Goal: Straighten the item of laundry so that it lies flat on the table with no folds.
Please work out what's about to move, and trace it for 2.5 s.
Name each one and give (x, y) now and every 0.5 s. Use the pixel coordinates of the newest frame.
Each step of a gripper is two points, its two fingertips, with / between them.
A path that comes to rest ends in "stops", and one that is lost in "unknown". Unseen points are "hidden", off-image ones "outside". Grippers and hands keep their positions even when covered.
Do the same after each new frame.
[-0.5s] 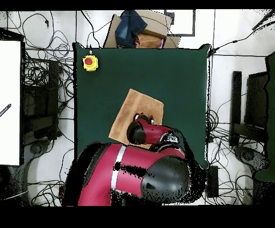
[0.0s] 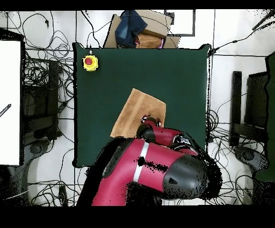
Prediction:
robot gripper: (148, 116)/(158, 119) (151, 115)/(161, 119) (150, 115)/(160, 118) (144, 113)/(153, 116) (142, 110)/(152, 113) (151, 109)/(162, 114)

